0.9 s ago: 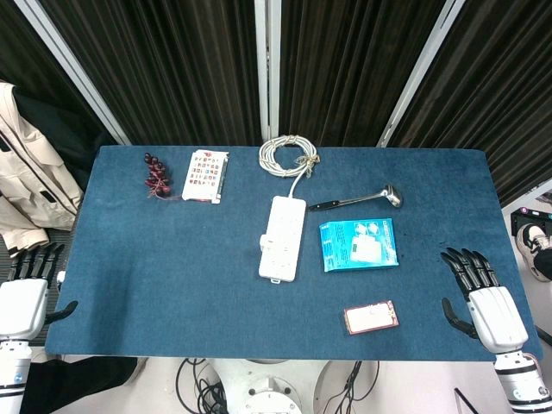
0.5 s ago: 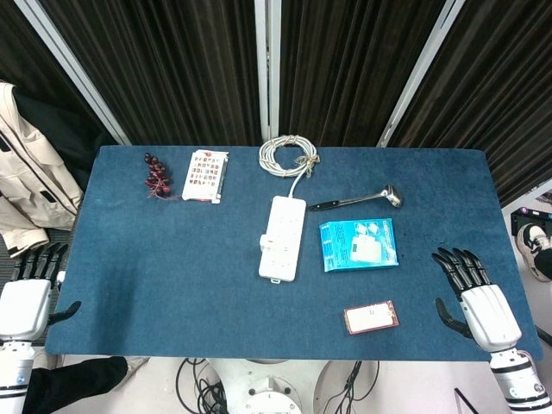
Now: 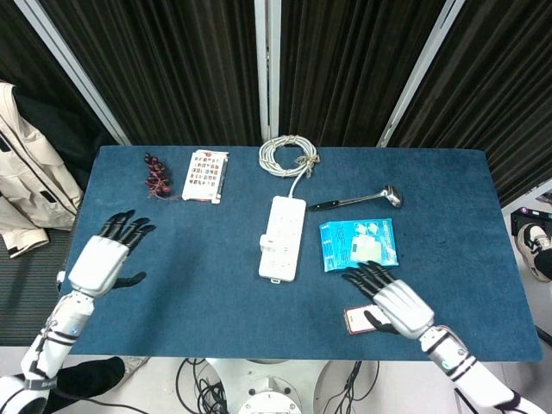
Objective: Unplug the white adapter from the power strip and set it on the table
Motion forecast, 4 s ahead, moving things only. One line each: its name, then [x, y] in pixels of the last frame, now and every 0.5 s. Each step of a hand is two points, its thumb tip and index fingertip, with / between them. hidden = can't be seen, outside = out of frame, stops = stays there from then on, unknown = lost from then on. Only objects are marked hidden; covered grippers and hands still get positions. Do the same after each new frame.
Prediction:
white plug adapter: [268, 243] [268, 243] [268, 243] [268, 243] [268, 243] [267, 241] [263, 235] [252, 223] [240, 209]
left robot hand: [145, 274]/[155, 227] [236, 260]/[262, 227] [257, 261]/[283, 234] [263, 255]/[286, 236] [267, 252]/[283, 239] [270, 251]/[282, 239] [267, 245]/[277, 232] [254, 231]/[263, 217] [216, 235]/[234, 194]
right robot hand: [366, 312]/[342, 275] [304, 304]/[278, 273] [298, 306]/[272, 276] [293, 306]/[268, 277] [292, 305]/[268, 276] [292, 303]/[267, 276] [292, 303]/[267, 276] [294, 303]/[268, 275] [312, 293]/[287, 260]

